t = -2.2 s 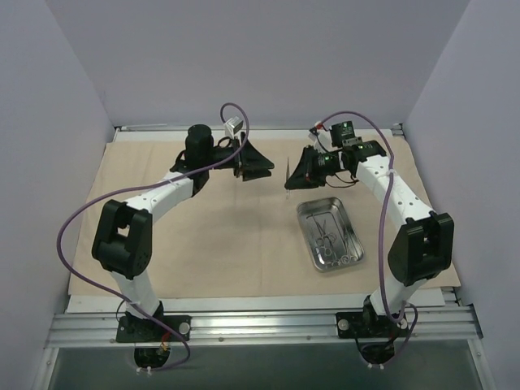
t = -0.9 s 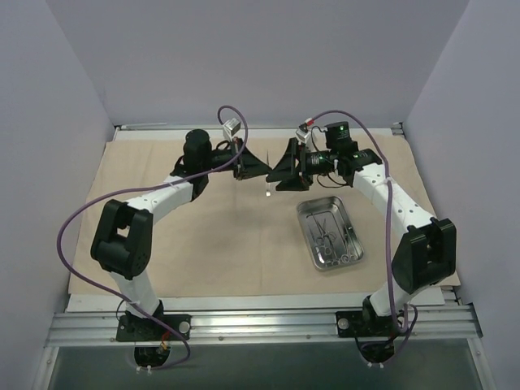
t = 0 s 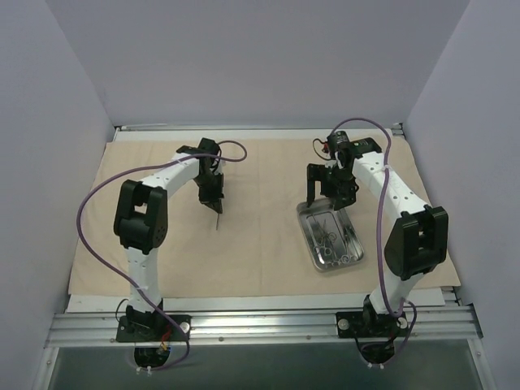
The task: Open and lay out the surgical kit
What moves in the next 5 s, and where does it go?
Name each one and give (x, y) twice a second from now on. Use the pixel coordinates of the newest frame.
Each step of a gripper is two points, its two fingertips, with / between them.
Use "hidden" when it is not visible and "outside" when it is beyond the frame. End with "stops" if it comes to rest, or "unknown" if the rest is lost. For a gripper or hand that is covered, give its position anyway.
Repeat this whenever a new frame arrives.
steel ring-handled forceps: (322, 232) (322, 232) (322, 232) (322, 232) (322, 232) (322, 232) (322, 232) (322, 232) (322, 232) (323, 227) (323, 216)
robot's left gripper: (221, 212)/(221, 212) (219, 215)/(221, 214) (215, 215)/(225, 214) (206, 198)/(218, 195) (211, 202)/(223, 199) (214, 205)/(225, 201) (213, 204)/(224, 201) (213, 204)/(224, 201) (212, 205)/(224, 202) (212, 206)/(223, 203) (220, 193)/(230, 189)
robot's right gripper: (309, 206)/(333, 209) (312, 214)/(335, 217) (318, 216)/(335, 216) (321, 221)/(328, 220) (332, 239)/(336, 239) (332, 241)/(340, 242) (330, 234)/(338, 235) (335, 237)/(342, 237) (334, 235)/(338, 236) (334, 235)/(334, 235) (338, 228)/(338, 228)

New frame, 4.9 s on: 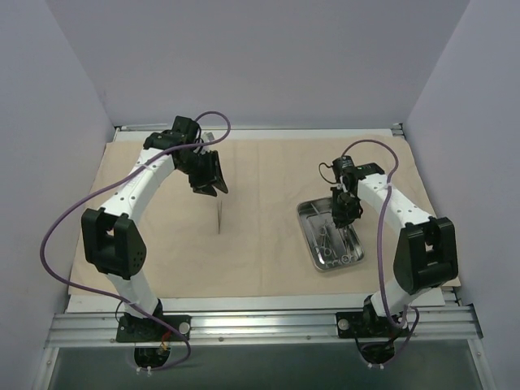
steel ring-handled forceps: (326, 219) (306, 203) (287, 188) (277, 186) (274, 189) (249, 198) (208, 213) (197, 219) stops
robot's left gripper: (217, 195)/(228, 191) (238, 187)/(247, 178) (264, 175)/(274, 163) (271, 192)/(282, 180) (272, 193)/(279, 186) (265, 197)/(266, 196) (202, 219)/(203, 219) (200, 220)/(201, 220) (198, 223)/(199, 223) (194, 223)/(199, 224) (191, 222)/(201, 223)
robot's right gripper: (337, 226)/(337, 226) (330, 206)/(330, 206) (305, 187)/(305, 187) (292, 188)/(292, 188) (287, 191)/(287, 191) (275, 189)/(300, 185) (319, 190)/(346, 193) (316, 197)/(343, 200) (317, 199)/(344, 202) (316, 203)/(342, 206) (315, 206)/(341, 209)

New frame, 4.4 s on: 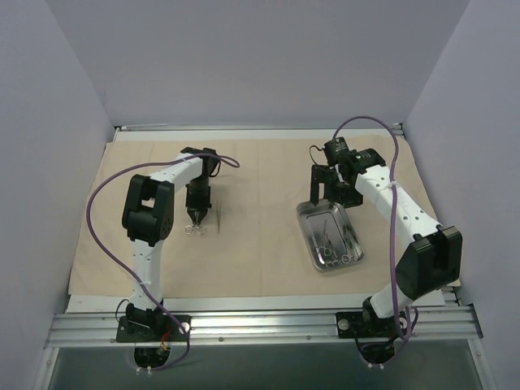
steel ring-handled forceps: (323, 241) (323, 241) (323, 241) (323, 241) (323, 241) (323, 241) (323, 241) (323, 241) (323, 241) (321, 237) (317, 231)
robot's left gripper: (195, 223)/(199, 224) (191, 223)/(200, 223) (198, 196)/(209, 193) (206, 202)/(218, 199) (208, 202)/(220, 199) (209, 203)/(220, 199) (209, 203)/(221, 199) (209, 203)/(221, 200) (209, 203)/(221, 200) (212, 203)/(223, 199) (253, 193)/(263, 188)
robot's right gripper: (316, 203)/(342, 206) (315, 205)/(341, 207) (317, 228)/(331, 229) (317, 233)/(325, 234) (316, 246)/(321, 247) (315, 248)/(323, 249) (317, 252)/(325, 253) (316, 251)/(325, 252) (319, 252)/(324, 252) (318, 236)/(322, 237) (317, 231)/(317, 231)

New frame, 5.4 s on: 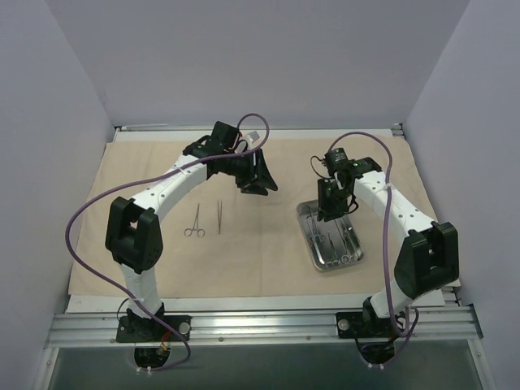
steel ring-handled forceps: (332, 252) (332, 252) (332, 252) (332, 252) (332, 252) (331, 248) (328, 241) (326, 233) (327, 236) (326, 224) (324, 213)
robot's left gripper: (268, 193)/(278, 187) (266, 196)/(276, 191) (265, 197)/(275, 191) (263, 196)/(273, 190) (262, 195)/(272, 189) (258, 195)/(267, 189) (260, 196)/(269, 190) (276, 198)/(287, 194) (305, 209)/(315, 209) (300, 202)/(309, 202) (296, 201)/(305, 201)
robot's right gripper: (319, 219)/(322, 219) (328, 228)/(332, 228) (332, 230)/(337, 230) (328, 231)/(334, 231) (325, 231)/(329, 231) (327, 232)/(327, 232) (329, 213)/(329, 213) (331, 212)/(331, 212) (333, 216)/(333, 216) (336, 204)/(336, 204) (337, 195)/(337, 195)

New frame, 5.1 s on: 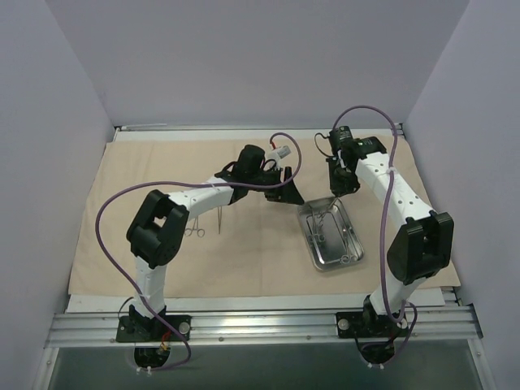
steel ring-handled forceps: (324, 211) (319, 206) (304, 205) (294, 207) (292, 210) (274, 188) (275, 183) (276, 178) stops
robot's left gripper: (295, 201)/(305, 201) (287, 192)/(294, 192) (293, 189)/(296, 190) (296, 197)/(298, 200) (305, 206)/(306, 208) (288, 185)/(288, 185) (286, 169)/(286, 169) (284, 168)/(285, 166) (267, 163)/(277, 158) (271, 171)/(283, 170) (279, 176)/(281, 176)
robot's right gripper: (337, 195)/(337, 195) (334, 188)/(334, 188) (314, 185)/(314, 185) (308, 187)/(308, 187) (306, 187)/(306, 187) (300, 187)/(314, 188) (277, 189)/(286, 190) (279, 189)/(279, 189) (282, 186)/(282, 186) (280, 186)/(281, 186) (278, 187)/(278, 187)

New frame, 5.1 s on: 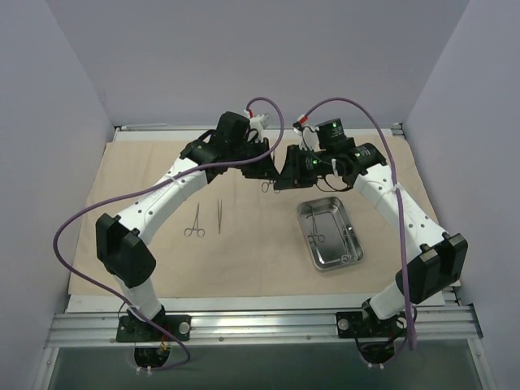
steel ring-handled forceps: (272, 175) (212, 199) (180, 215) (176, 220) stops
robot's left gripper: (277, 177)/(279, 177) (208, 196)/(209, 196) (183, 219)/(184, 219) (180, 225)/(181, 225) (178, 228)/(179, 228) (177, 226)/(178, 226) (176, 226)/(177, 226) (175, 225)/(178, 225) (173, 225)/(178, 225) (171, 225)/(179, 225) (163, 196)/(177, 193)
robot's right gripper: (276, 186)/(279, 186) (292, 181)/(309, 183) (292, 188)/(309, 190) (292, 191)/(309, 193) (292, 192)/(309, 194) (291, 193)/(309, 196) (291, 195)/(308, 198) (292, 196)/(309, 198) (291, 196)/(308, 198) (291, 196)/(308, 198) (303, 208)/(316, 209)

